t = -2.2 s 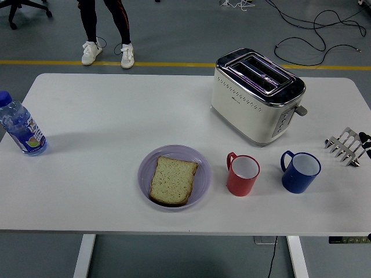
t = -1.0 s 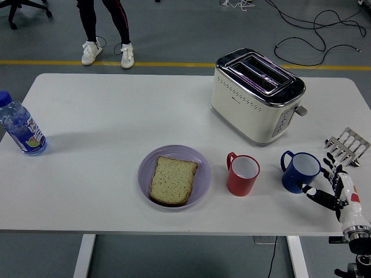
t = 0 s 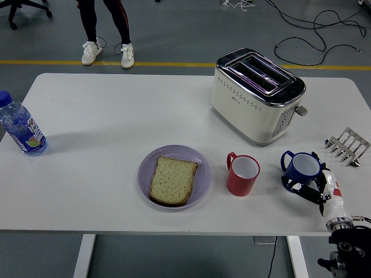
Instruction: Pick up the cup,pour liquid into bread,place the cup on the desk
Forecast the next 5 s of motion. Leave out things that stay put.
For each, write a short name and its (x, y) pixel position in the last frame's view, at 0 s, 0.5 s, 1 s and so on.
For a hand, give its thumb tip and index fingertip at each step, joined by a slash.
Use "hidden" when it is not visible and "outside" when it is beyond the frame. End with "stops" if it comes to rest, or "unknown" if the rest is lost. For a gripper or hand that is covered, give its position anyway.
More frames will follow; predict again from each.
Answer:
blue mug: (301, 172) (300, 171) (301, 171) (308, 163) (320, 145) (320, 114) (267, 118) (221, 126) (194, 126) (189, 121) (192, 118)
black and white robot hand: (282, 178)/(313, 153) (282, 173)/(313, 150) (284, 172)/(313, 151) (292, 164)/(322, 147) (304, 144)/(338, 133) (302, 117)/(339, 100) (251, 128)/(277, 95) (211, 146)/(222, 105) (188, 146)/(184, 107) (188, 136)/(174, 106) (193, 133)/(177, 105)

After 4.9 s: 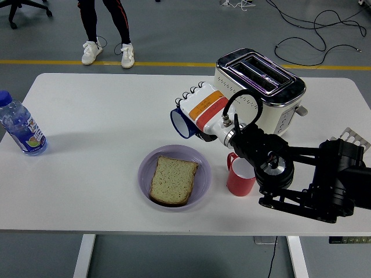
blue mug: (193, 119) (189, 116) (214, 78) (256, 98) (300, 118) (309, 144) (314, 157) (313, 164) (311, 168) (310, 172) (309, 173)
black and white robot hand: (194, 133)/(177, 107) (186, 133)/(176, 100) (199, 94)/(221, 55) (240, 104)/(274, 77) (282, 124)/(316, 102) (293, 148)/(327, 130) (297, 159)/(331, 144) (296, 166)/(330, 152) (295, 170)/(328, 157) (295, 173)/(326, 159) (294, 174)/(325, 160)

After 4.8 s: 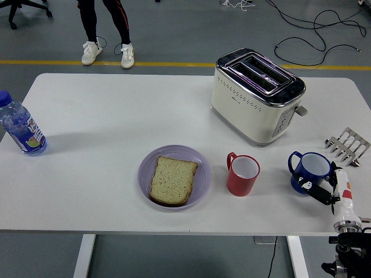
black and white robot hand: (294, 174)/(326, 160) (293, 175)/(325, 160) (293, 175)/(318, 153) (292, 176)/(322, 151) (293, 180)/(323, 148) (294, 167)/(329, 132) (308, 145)/(348, 111) (333, 128)/(366, 98) (360, 133)/(370, 103) outside (370, 136)/(367, 106)

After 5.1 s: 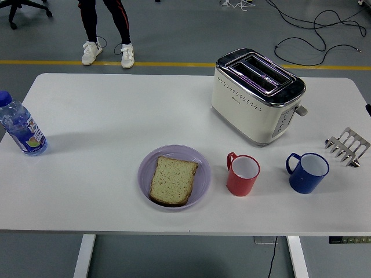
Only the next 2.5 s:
black and white robot hand: (370, 136)/(367, 106) (370, 134)/(364, 109) (368, 145)/(356, 118) (370, 147)/(358, 119) stops

